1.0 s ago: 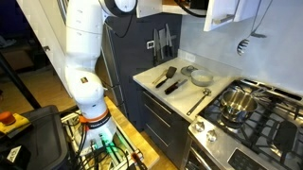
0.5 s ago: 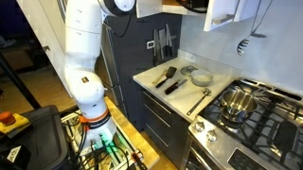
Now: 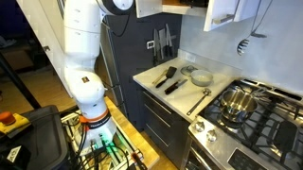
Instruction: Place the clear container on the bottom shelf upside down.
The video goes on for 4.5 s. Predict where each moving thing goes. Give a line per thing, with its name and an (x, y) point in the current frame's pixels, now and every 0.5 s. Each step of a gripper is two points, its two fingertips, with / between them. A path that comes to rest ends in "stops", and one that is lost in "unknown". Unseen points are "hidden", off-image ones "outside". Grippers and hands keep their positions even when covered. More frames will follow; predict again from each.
gripper: (205, 4)/(192, 8) (206, 3)/(193, 8) (212, 0)/(199, 8) (212, 1)/(198, 8) (211, 1)/(198, 8) outside/(197, 2) outside outside outside outside

